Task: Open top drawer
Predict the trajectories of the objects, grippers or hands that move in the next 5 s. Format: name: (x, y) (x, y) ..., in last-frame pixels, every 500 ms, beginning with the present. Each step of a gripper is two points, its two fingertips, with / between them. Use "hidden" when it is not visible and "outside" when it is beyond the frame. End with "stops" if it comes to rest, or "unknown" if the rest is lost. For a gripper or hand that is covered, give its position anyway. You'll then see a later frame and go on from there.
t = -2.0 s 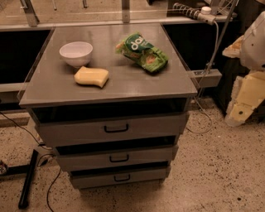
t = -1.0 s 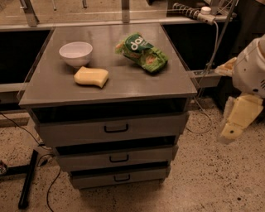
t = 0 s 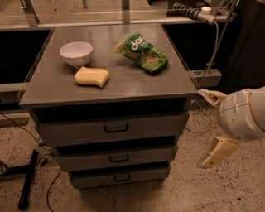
robot gripper: (198, 91)/(201, 166) (195, 93)/(197, 166) (185, 99)/(188, 166) (173, 100)/(175, 157) (165, 102)/(168, 155) (160, 104)/(163, 155) (154, 106)/(159, 155) (152, 105)/(156, 152) (150, 104)/(154, 150) (150, 108)/(152, 142) (150, 116)/(150, 132)

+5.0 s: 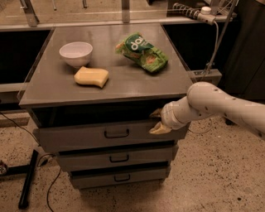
gray top drawer: (113, 127) (113, 130) (113, 131) (113, 131) (113, 131) (113, 135) (113, 139) (113, 140) stops
robot gripper: (150, 116)/(150, 132) (150, 120)/(151, 136) (150, 122)/(151, 138) (151, 122)/(152, 138) (151, 123)/(152, 139) (152, 126)/(154, 153) (152, 137)/(154, 153) (153, 139)/(155, 155) (153, 141)/(155, 157) (154, 141)/(156, 157) (155, 135)/(159, 167)

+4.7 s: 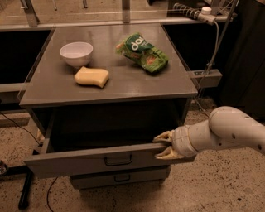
gray top drawer: (113, 142) (113, 142) (113, 143) (113, 146) (113, 149) (114, 151) (114, 152) (113, 153) (113, 154) (113, 156) (113, 158)
robot gripper: (154, 141)/(156, 157) (156, 133)/(161, 172) (158, 136)/(161, 171) (159, 145)/(160, 167) (160, 152)/(162, 171) (161, 157)/(164, 173) (162, 159)/(164, 175) (162, 161)/(165, 177) (166, 158)/(171, 194) (170, 158)/(176, 206) (168, 169)/(171, 189)

